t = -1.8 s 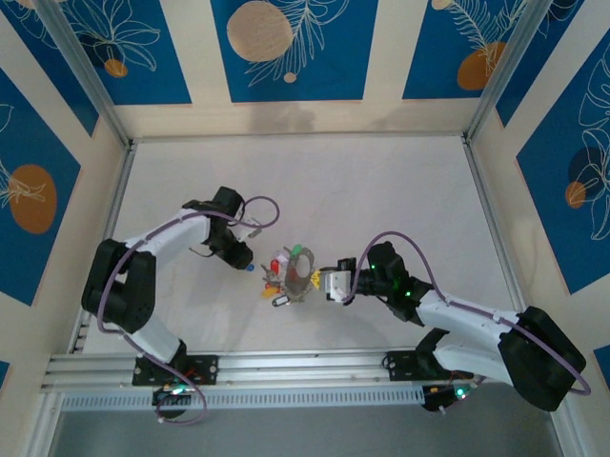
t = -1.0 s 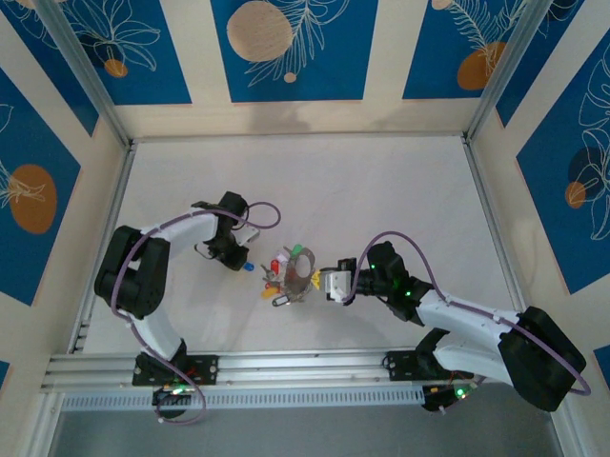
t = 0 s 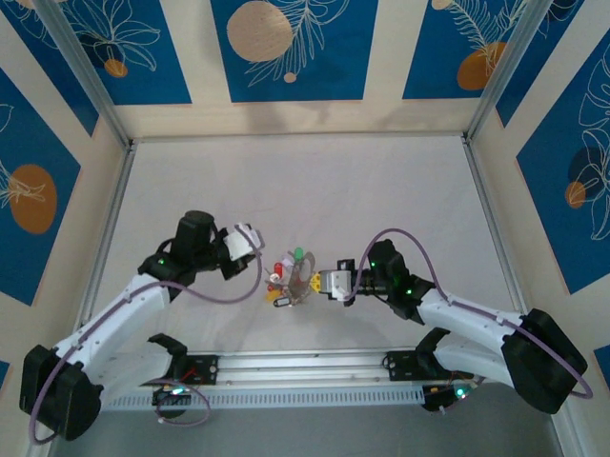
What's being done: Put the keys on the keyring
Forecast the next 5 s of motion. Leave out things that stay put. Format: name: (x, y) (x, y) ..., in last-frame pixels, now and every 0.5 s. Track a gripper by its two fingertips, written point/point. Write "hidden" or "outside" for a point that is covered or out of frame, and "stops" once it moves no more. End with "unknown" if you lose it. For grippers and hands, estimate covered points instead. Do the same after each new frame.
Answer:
metal keyring plate with tagged keys: (293, 278) (293, 281) (295, 282) (295, 284) (296, 287) (296, 290) (297, 291) (297, 292) stops
robot's left gripper: (257, 248)/(257, 248) (282, 260)/(282, 260) (296, 282)/(296, 282) (298, 284)/(298, 284) (298, 288)/(298, 288) (297, 291)/(297, 291) (297, 289)/(297, 289) (297, 288)/(297, 288) (299, 287)/(299, 287) (302, 277)/(300, 289) (301, 277)/(300, 285)
robot's right gripper: (312, 280)/(312, 280) (306, 282)/(306, 282) (304, 283)/(304, 283) (303, 287)/(303, 286) (302, 289)/(302, 289) (302, 291)/(302, 290) (302, 290)/(302, 289) (305, 287)/(305, 286) (307, 286)/(307, 285) (306, 280)/(306, 279) (304, 280)/(304, 280)

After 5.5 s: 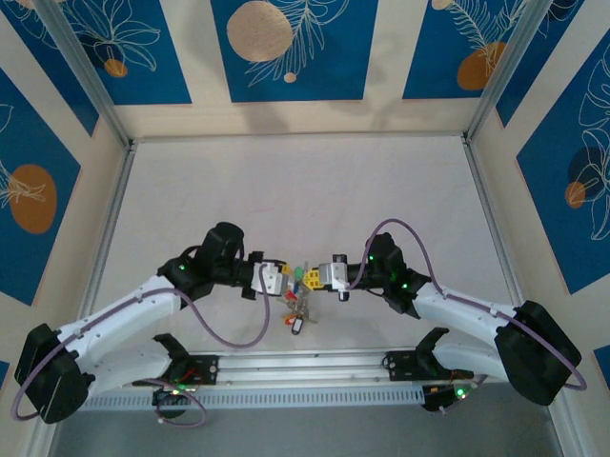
metal keyring plate with tagged keys: (300, 296) (300, 295) (299, 294) (298, 294) (298, 292) (298, 291) (298, 291) (298, 290) (297, 284) (296, 278) (296, 276)
robot's left gripper: (290, 274)/(289, 285) (296, 276)/(295, 284) (298, 275)/(298, 279) (291, 273)/(289, 282) (296, 264)/(295, 273) (297, 266)/(296, 275) (296, 269)/(295, 273) (296, 271)/(296, 273) (294, 267)/(294, 267) (295, 263)/(295, 263) (297, 263)/(297, 263)
robot's right gripper: (304, 279)/(304, 279) (302, 278)/(302, 278) (301, 276)/(301, 276) (300, 277)/(300, 276) (300, 274)/(300, 274) (301, 273)/(301, 272) (300, 272)/(300, 271) (300, 272)/(300, 271) (302, 272)/(302, 267) (303, 270)/(304, 264) (303, 264)/(303, 261)

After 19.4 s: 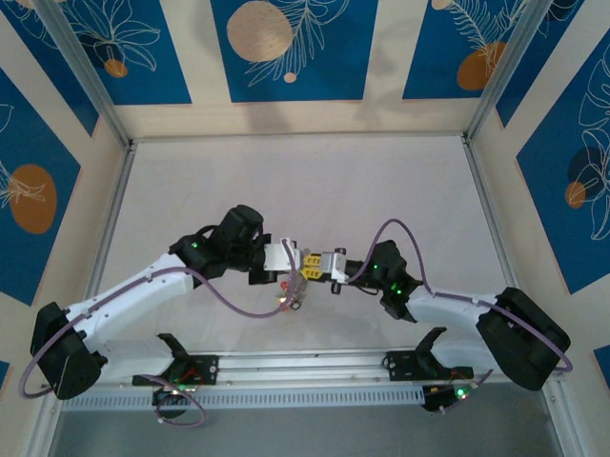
robot's left gripper: (291, 264)/(291, 264) (289, 265)/(289, 265) (288, 261)/(288, 264) (292, 258)/(292, 267) (293, 260)/(293, 269) (283, 253)/(283, 268) (290, 257)/(290, 271) (292, 265)/(292, 265) (291, 269)/(291, 269) (286, 264)/(285, 272) (284, 257)/(285, 269)

